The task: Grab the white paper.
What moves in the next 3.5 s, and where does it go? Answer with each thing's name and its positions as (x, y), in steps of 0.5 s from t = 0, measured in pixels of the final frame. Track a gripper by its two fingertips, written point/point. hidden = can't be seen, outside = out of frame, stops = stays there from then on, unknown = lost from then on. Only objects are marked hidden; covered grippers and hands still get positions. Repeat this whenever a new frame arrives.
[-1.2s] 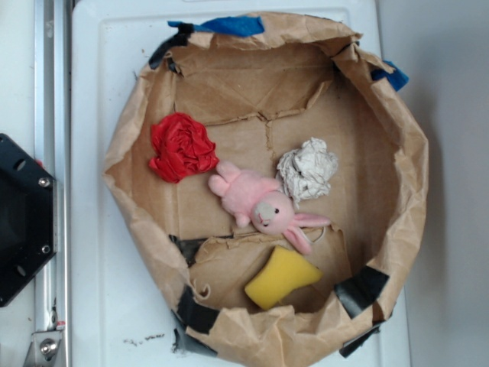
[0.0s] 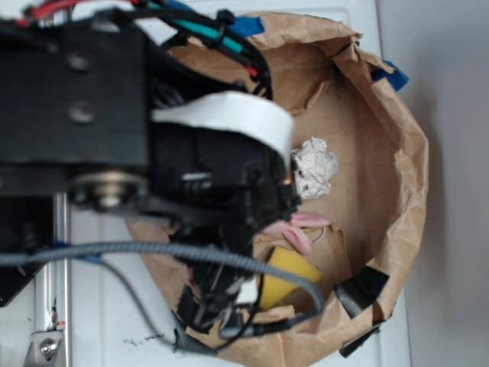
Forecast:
pink plush bunny: (261, 204) (261, 204) (261, 204) (261, 204) (261, 204) (260, 203) (255, 198) (250, 193)
robot's right gripper: (232, 165)/(244, 259) (257, 133)/(269, 217) (269, 135)/(284, 214) (302, 138)/(326, 205) (316, 141)/(341, 204) (318, 149)/(334, 199) (320, 152)/(333, 195) (294, 155)/(310, 206)

